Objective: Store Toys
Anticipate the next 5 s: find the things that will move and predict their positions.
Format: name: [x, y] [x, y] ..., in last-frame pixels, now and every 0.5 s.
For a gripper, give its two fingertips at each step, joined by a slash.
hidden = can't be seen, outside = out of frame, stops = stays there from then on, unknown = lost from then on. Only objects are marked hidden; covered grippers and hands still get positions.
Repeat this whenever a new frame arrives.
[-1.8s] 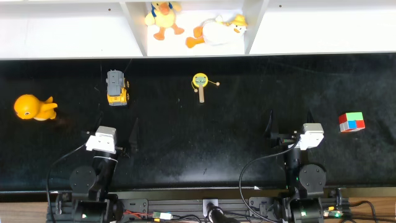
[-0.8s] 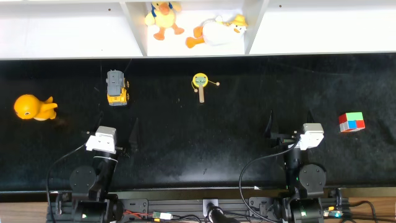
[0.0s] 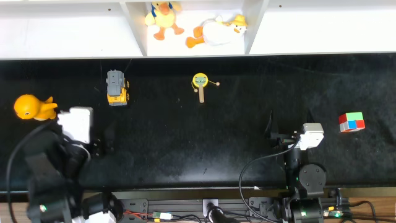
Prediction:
orange dinosaur toy: [35, 108] [35, 108] [35, 108] [34, 108] [34, 107] [35, 97] [33, 71] [25, 46] [26, 41] [27, 37] [29, 35]
robot's left gripper: [79, 118]/[114, 121] [38, 125]/[72, 123] [7, 128]/[44, 123] [4, 115]/[38, 112] [18, 109]/[28, 107] [26, 100]/[30, 99] [31, 70]/[35, 69] [15, 47]/[19, 45] [15, 40]/[19, 39] [20, 38]/[24, 36] [19, 34]/[25, 31]

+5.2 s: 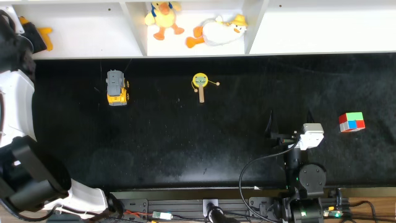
yellow and grey toy truck: [117, 88] [117, 88] [117, 88] [117, 88] [117, 88] [117, 88] [117, 88] [117, 88] [118, 88] [114, 82] [105, 60]
robot's left gripper: [17, 33]/[32, 28] [15, 43]/[48, 32] [10, 49]/[45, 37] [44, 88]/[78, 77] [94, 102]/[123, 93] [97, 100]/[125, 94] [98, 93]/[126, 92] [101, 90]/[123, 89] [109, 89]/[123, 88] [104, 82]/[119, 80] [92, 65]/[108, 63]

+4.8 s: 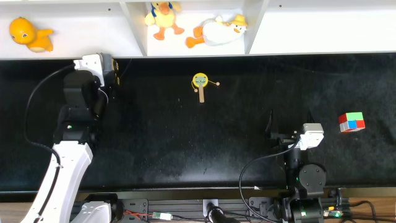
yellow and grey toy truck: [106, 73] [103, 42] [105, 40] stops
robot's left gripper: [96, 74]/[111, 73] [93, 43]/[108, 41] [95, 39]/[115, 36] [83, 57]/[115, 52] [72, 86]/[107, 82] [86, 111]/[120, 111] [92, 114]/[125, 115] stops
robot's right gripper: [275, 110]/[309, 111] [275, 110]/[309, 111] [275, 110]/[309, 111] [275, 110]/[309, 111] [275, 110]/[309, 111] [275, 110]/[309, 111] [275, 110]/[309, 111] [275, 110]/[309, 111] [263, 124]/[295, 126] [231, 123]/[264, 122] [193, 111]/[224, 107]

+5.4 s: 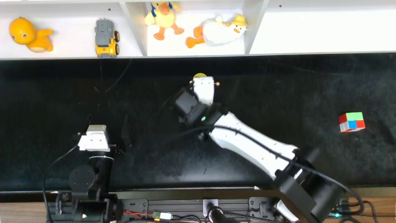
yellow rattle drum: [201, 85] hidden hidden hidden hidden hidden hidden hidden [281, 85] [291, 57] [280, 39]
robot's right gripper: [191, 105]/[221, 104] [190, 98]/[218, 97] [190, 96]/[218, 95] [190, 99]/[217, 97] [191, 102]/[219, 100] [193, 98]/[215, 95] [202, 97]/[204, 97] [230, 117]/[233, 117] [285, 106]/[288, 107] [290, 71]/[293, 71] [282, 42]/[285, 41]

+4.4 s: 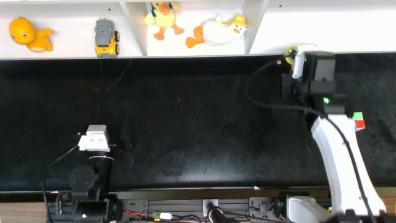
yellow rattle drum: [293, 60] [282, 43] [273, 29] stops
robot's right gripper: [293, 76]/[296, 75] [284, 45]/[287, 45] [268, 44]/[280, 40] [262, 59]/[292, 52] [281, 133]/[315, 126] [287, 123]/[323, 118] [340, 143]/[374, 143] [350, 138]/[383, 136] [340, 126]/[369, 125] [337, 124]/[366, 123] [347, 125]/[362, 125]

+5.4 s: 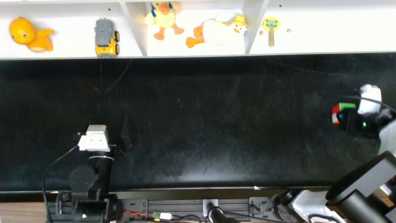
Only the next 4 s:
multicoloured puzzle cube: [344, 114] [356, 67] [349, 56] [342, 45] [335, 35] stops
robot's right gripper: [339, 115]/[354, 115] [350, 71]/[368, 67] [342, 47]/[358, 43] [325, 40]/[355, 34] [327, 52]/[360, 47] [291, 80]/[325, 77] [270, 110]/[304, 108] stops

